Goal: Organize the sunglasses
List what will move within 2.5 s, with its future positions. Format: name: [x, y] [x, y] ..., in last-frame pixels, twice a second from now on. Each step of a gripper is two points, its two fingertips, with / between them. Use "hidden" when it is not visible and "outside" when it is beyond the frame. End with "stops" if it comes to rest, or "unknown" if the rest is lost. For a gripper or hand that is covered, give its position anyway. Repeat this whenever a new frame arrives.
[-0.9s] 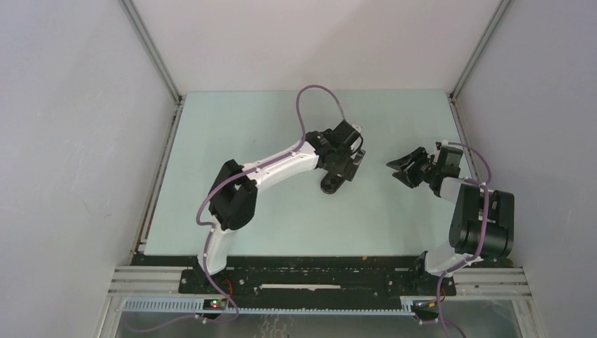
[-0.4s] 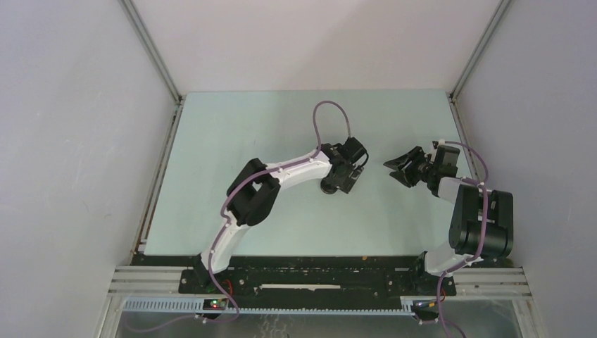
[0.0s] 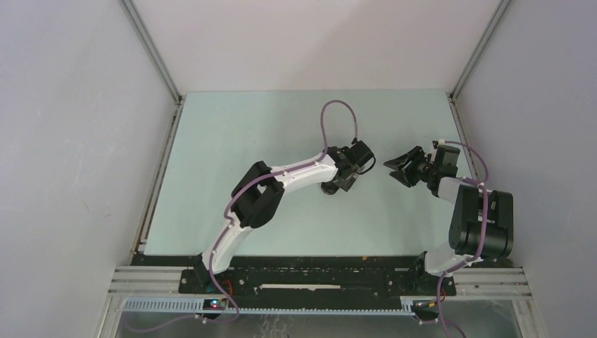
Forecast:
robot's left gripper: [328, 175]/[342, 184] [333, 168]/[343, 174] [341, 176]/[344, 178] [340, 188]/[343, 189] [343, 169]/[348, 171] [296, 157]/[304, 158]
robot's right gripper: [385, 163]/[390, 172] [384, 163]/[389, 172] [383, 164]/[388, 172] [383, 163]/[388, 172] [384, 162]/[390, 170] [384, 156]/[396, 161]

